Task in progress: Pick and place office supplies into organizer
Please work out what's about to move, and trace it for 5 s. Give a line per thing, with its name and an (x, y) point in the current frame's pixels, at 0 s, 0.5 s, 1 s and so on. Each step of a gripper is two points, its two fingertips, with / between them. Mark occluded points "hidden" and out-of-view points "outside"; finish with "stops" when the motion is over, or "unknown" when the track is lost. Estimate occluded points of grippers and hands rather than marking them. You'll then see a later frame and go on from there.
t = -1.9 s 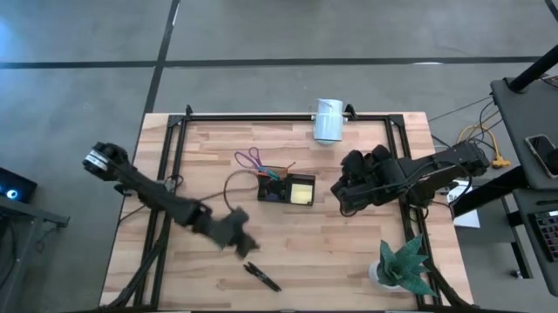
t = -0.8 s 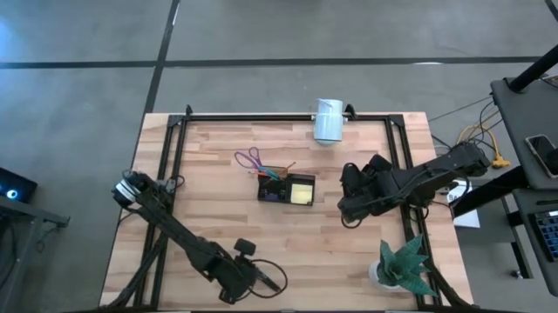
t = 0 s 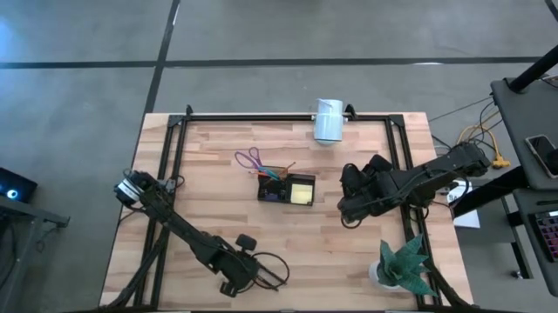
black pen: (261, 278) hidden (245, 255) hidden hidden (250, 252) (244, 232) (251, 183) (258, 159) (261, 163) hidden
black pen: (268, 271) (271, 269) (272, 268) (272, 268) (274, 265) stops
robot's left gripper: (250, 272)/(248, 277) (242, 270)/(241, 271) (236, 226)/(236, 226) (238, 250)/(236, 254) (244, 248)/(241, 256) (242, 251)/(242, 251) (236, 199)/(236, 199) (246, 147)/(246, 148) (260, 155)/(259, 156) (266, 164)/(264, 165) (268, 156)/(262, 161)

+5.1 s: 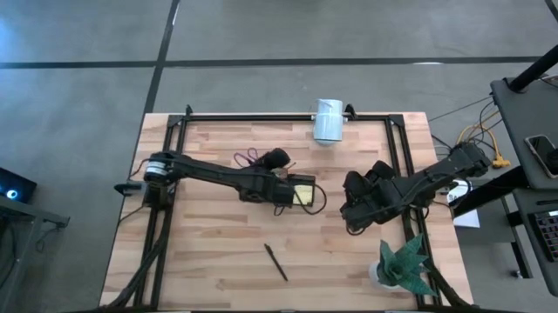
black pen: (276, 263) (276, 263) (276, 263) (276, 263) (278, 262) (290, 258) (290, 256) (290, 256) (292, 257) (285, 236) (279, 185)
robot's left gripper: (268, 153)/(262, 158) (254, 204)/(256, 213) (228, 226)/(230, 236) (219, 227)/(218, 236) (210, 215)/(208, 225) (211, 216)/(210, 226) (214, 220)/(213, 230) (212, 220)/(211, 229) (212, 223)/(210, 233) stops
robot's right gripper: (352, 189)/(360, 179) (307, 234)/(313, 224) (276, 244)/(284, 234) (265, 251)/(275, 245) (270, 252)/(280, 246) (296, 238)/(307, 233) (294, 257)/(307, 257) (295, 250)/(307, 250) (295, 248)/(299, 248) (287, 231)/(287, 231) (279, 183)/(280, 183)

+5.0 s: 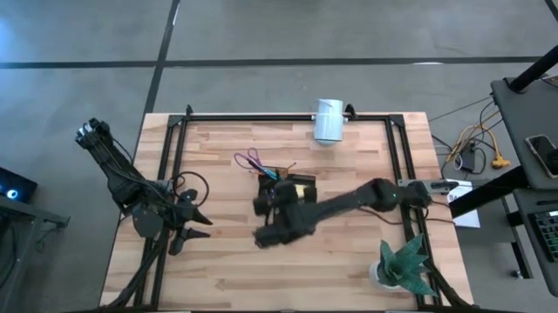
black pen: (259, 169) hidden (259, 169) (261, 170) (262, 174) (264, 178) hidden (265, 181) hidden (265, 181) (265, 181)
black pen: (279, 185) (270, 150) (271, 157) (274, 163) hidden hidden hidden hidden hidden (269, 184) (269, 184)
purple-handled scissors: (256, 165) (256, 165) (256, 165) (257, 165) (259, 169) (261, 173) stops
robot's left gripper: (211, 226)/(209, 235) (213, 215)/(213, 225) (206, 203)/(206, 212) (204, 202)/(204, 211) (204, 202)/(204, 211) (204, 202)/(204, 211) (205, 203)/(205, 213) (198, 232)/(193, 241) (194, 241)/(186, 249) (194, 217)/(187, 226) (191, 180)/(188, 190)
robot's right gripper: (279, 183)/(280, 183) (271, 146)/(271, 146) (270, 153)/(270, 153) (273, 159)/(274, 159) (269, 174)/(270, 173) (265, 182)/(270, 180) (264, 173)/(272, 171) (279, 148)/(286, 144) (227, 235)/(226, 226) (291, 195)/(289, 188) (335, 184)/(333, 178)

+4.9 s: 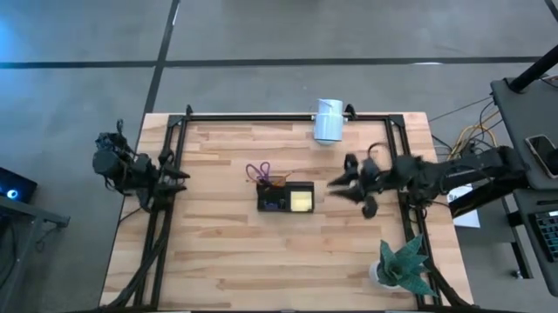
robot's left gripper: (192, 181)/(189, 191) (200, 187)/(197, 196) (213, 175)/(213, 184) (211, 177)/(211, 184) (216, 164)/(218, 170) (223, 178)/(223, 184) stops
robot's right gripper: (328, 191)/(326, 185) (331, 179)/(329, 173) (311, 156)/(308, 152) (315, 157)/(313, 153) (317, 162)/(315, 158) (325, 173)/(323, 169) (343, 182)/(341, 178) (348, 194)/(347, 190) (353, 192)/(351, 189) (358, 190)/(357, 186) (354, 188)/(353, 185)

